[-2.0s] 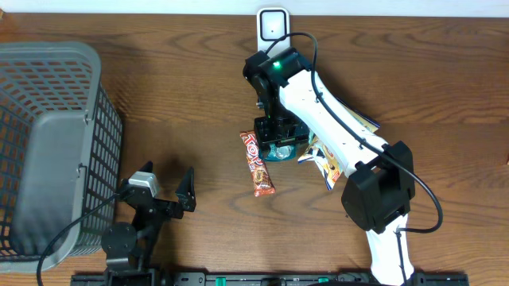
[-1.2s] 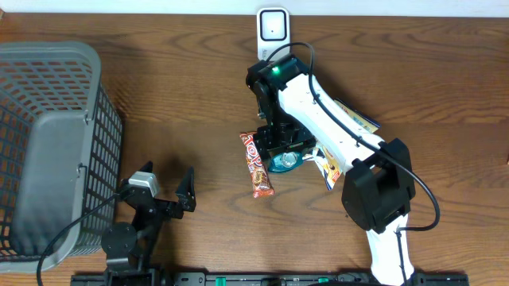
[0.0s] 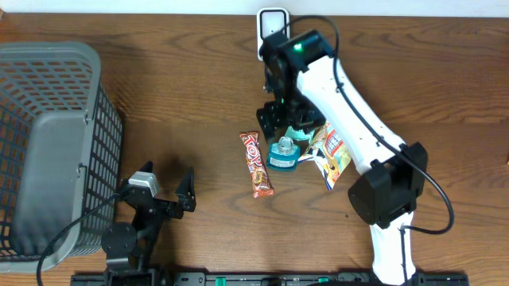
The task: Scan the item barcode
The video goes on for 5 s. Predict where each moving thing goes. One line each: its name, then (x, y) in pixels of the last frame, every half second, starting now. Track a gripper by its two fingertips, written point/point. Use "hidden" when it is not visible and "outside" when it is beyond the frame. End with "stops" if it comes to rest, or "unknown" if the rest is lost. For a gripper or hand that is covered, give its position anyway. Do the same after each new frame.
robot's right gripper: (268, 138)/(302, 130) (271, 127)/(309, 110) (288, 143)/(327, 117) (276, 153)/(304, 124) (270, 158)/(290, 126) (269, 160)/(288, 128) (266, 164)/(284, 132) (268, 163)/(287, 131) (276, 149)/(283, 137) (273, 152)/(279, 144) (291, 142)/(297, 138)

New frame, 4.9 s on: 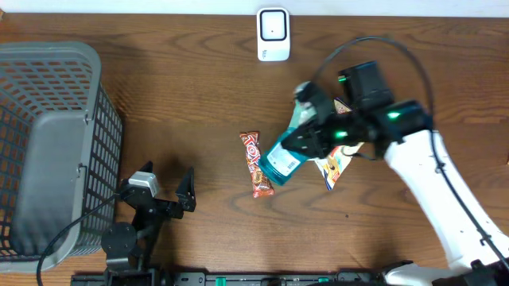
teal mouthwash bottle: (285, 156) (285, 163) (284, 170) (285, 167) (290, 147) (301, 113) hidden hidden (282, 28) (293, 29) (336, 27)
robot's right gripper: (283, 143)/(290, 137) (292, 140)/(295, 137) (288, 150)/(288, 150) (288, 149)/(288, 149) (291, 132)/(295, 130) (301, 91)/(312, 87) (295, 65)/(306, 59) (280, 25)/(289, 18) (261, 15)/(266, 8) (261, 19)/(264, 11) (356, 38)/(364, 30)

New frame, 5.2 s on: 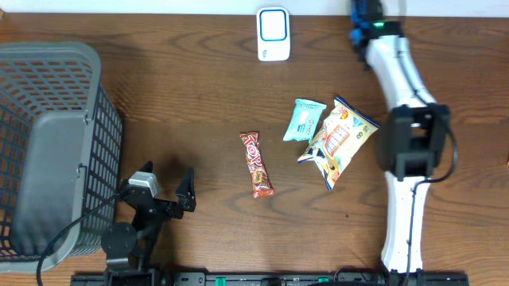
teal mouthwash bottle: (360, 22) (480, 135) (486, 141) (490, 146) stops
yellow snack bag: (339, 141) (339, 141) (339, 141) (339, 141) (339, 141) (339, 141) (338, 143) (332, 150) (326, 158) (322, 162) (324, 161)
robot's right gripper: (395, 53)/(405, 47) (469, 100)/(482, 98) (492, 114)/outside outside (306, 43)/(350, 45) (330, 130)/(330, 130) (323, 153)/(323, 153) (316, 176)/(316, 176) (330, 158)/(331, 158) (346, 168)/(353, 173) (370, 159)/(377, 166)

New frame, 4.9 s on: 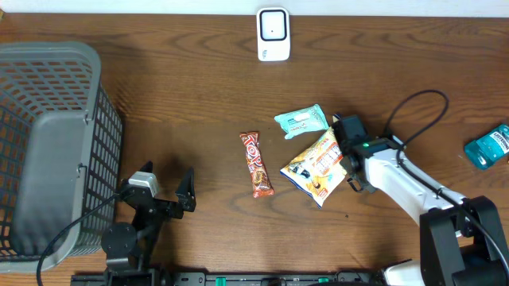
yellow snack bag: (322, 162) (330, 159) (328, 160) (329, 163) (329, 163) (330, 161) (289, 162) (254, 166) (248, 194) (247, 209) (247, 213)
light teal wipes packet: (301, 122) (289, 120) (288, 120) (283, 116) (283, 116) (283, 116) (274, 111) stops
robot's right gripper: (367, 167)/(373, 172) (343, 112)/(355, 120) (299, 128)/(320, 131) (294, 140)/(327, 137) (301, 165)/(333, 159) (318, 165)/(326, 163) (281, 163)/(281, 163) (246, 168)/(246, 168) (251, 160)/(251, 160) (240, 183)/(254, 170) (235, 211)/(255, 181)

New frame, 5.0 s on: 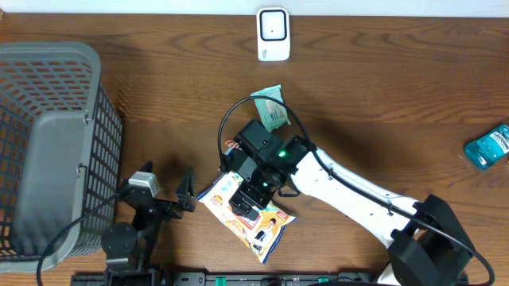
yellow snack bag: (247, 213) (244, 220) (252, 213) (260, 208) (262, 207) (270, 200) (283, 187) (294, 175) (299, 168) stops
red candy bar: (251, 165) (249, 162) (252, 159) (256, 156) (258, 155) (258, 152) (259, 148) (260, 144) stops
robot's right gripper: (235, 211)/(255, 181) (235, 219)/(255, 194) (253, 209)/(253, 209) (313, 165)/(313, 165) (270, 182)/(303, 169) (243, 211)/(252, 203) (267, 211)/(267, 211) (298, 171)/(302, 170) (271, 174)/(308, 167) (293, 178)/(301, 173) (269, 194)/(270, 194)

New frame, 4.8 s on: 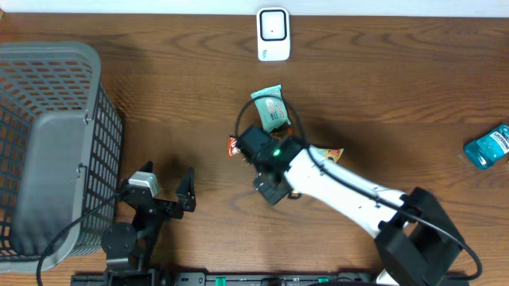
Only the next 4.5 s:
yellow snack bag: (297, 164) (300, 167) (320, 172) (320, 172) (319, 171) (308, 169) (272, 168) (269, 160) (271, 139) (282, 135)
robot's right gripper: (278, 186)/(278, 186) (257, 184)/(261, 179) (289, 144)/(290, 143) (283, 162)/(317, 152) (292, 174)/(321, 171) (296, 176)/(297, 176) (264, 171)/(264, 171) (262, 168)/(262, 167) (267, 162)/(267, 162) (284, 149)/(284, 148)

